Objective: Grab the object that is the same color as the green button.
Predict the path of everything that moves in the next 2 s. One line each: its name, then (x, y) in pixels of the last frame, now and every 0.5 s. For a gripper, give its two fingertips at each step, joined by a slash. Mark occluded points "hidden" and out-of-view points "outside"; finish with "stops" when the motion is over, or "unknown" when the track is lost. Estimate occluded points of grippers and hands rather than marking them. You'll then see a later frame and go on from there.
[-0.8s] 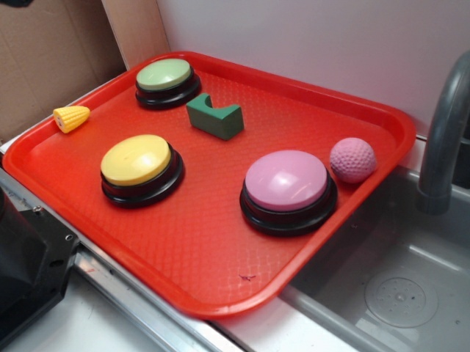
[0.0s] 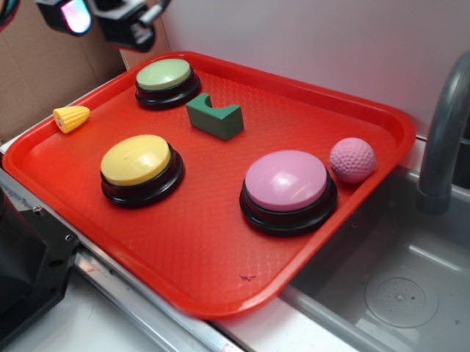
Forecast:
green arch block: (215, 117) (215, 117) (215, 117) (213, 120) (198, 79)
robot's right gripper: (94, 37)/(143, 47) (181, 71)/(239, 61) (172, 114)/(223, 97) (186, 140)/(225, 130) (185, 84)/(210, 81)

